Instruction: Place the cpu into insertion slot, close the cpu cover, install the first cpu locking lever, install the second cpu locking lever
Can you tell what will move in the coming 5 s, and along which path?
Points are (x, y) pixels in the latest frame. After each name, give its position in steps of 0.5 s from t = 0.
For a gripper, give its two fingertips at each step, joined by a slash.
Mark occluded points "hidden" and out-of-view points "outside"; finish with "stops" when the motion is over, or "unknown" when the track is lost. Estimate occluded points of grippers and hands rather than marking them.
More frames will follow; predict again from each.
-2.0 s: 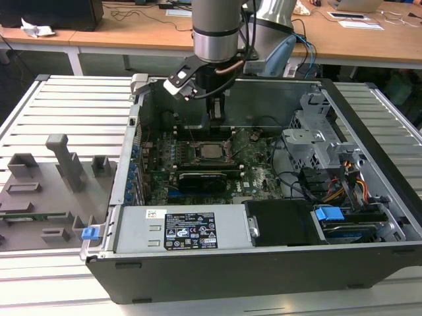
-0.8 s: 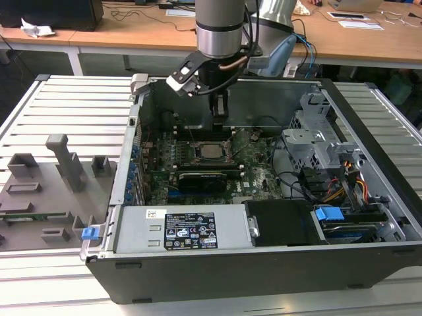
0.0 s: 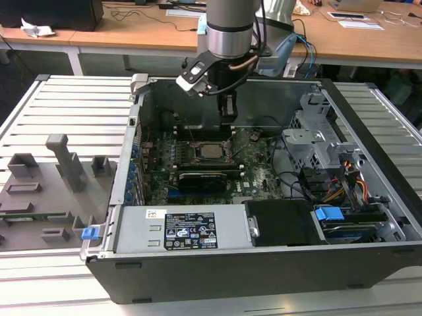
gripper: (225, 131)/(225, 131) (230, 131)/(230, 131) (233, 131)/(233, 131) (235, 131)/(234, 131) (235, 131)/(235, 131) (236, 131)/(236, 131) (237, 131)/(237, 131) (238, 131)/(238, 131) stops

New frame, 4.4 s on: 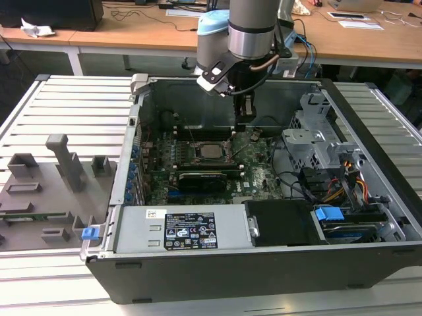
gripper: (240, 131)/(240, 131) (241, 131)/(241, 131) (243, 131)/(243, 131) (244, 131)/(244, 131) (245, 131)/(245, 131) (247, 131)/(247, 131) (247, 132)/(247, 131) (249, 132)/(248, 131) (252, 132)/(252, 132) (254, 133)/(254, 132) (254, 136)/(254, 136)

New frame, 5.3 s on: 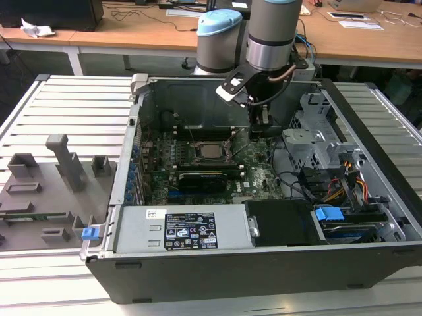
metal CPU socket cover: (238, 143) (237, 142) (236, 142) (235, 142) (234, 142) (233, 142) (232, 142) stops
gripper: (254, 138)/(254, 138) (252, 139)/(252, 138) (251, 139)/(250, 138) (249, 139)/(249, 138) (247, 139)/(247, 138) (246, 139)/(246, 138) (245, 139)/(245, 138) (243, 139)/(243, 139) (241, 139)/(241, 139) stops

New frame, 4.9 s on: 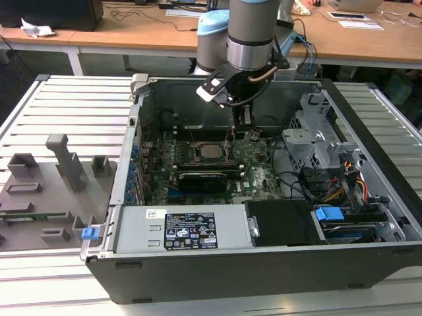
metal CPU socket cover: (229, 141) (228, 141) (228, 141) (228, 141) (220, 146) (212, 151) stops
gripper: (239, 139)/(239, 139) (238, 139)/(238, 139) (237, 139)/(237, 139) (236, 139)/(236, 139) (235, 139)/(235, 139) (234, 139)/(234, 139) (232, 139)/(232, 139) (228, 139)/(228, 139) (226, 142)/(226, 142) (221, 143)/(221, 143) (218, 144)/(218, 144)

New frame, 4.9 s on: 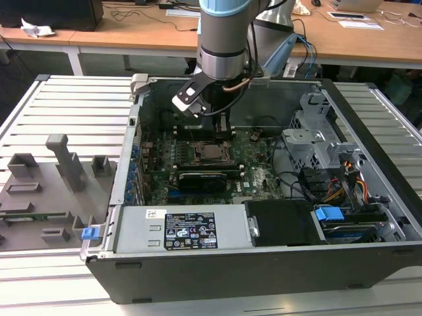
gripper: (218, 144)/(218, 143) (214, 146)/(214, 146) (209, 148)/(209, 147) (205, 149)/(205, 149) (205, 151)/(205, 151) (205, 152)/(205, 152) (205, 152)/(205, 152) (206, 150)/(206, 150) (207, 151)/(206, 151) (208, 152)/(208, 152) (211, 153)/(211, 153)

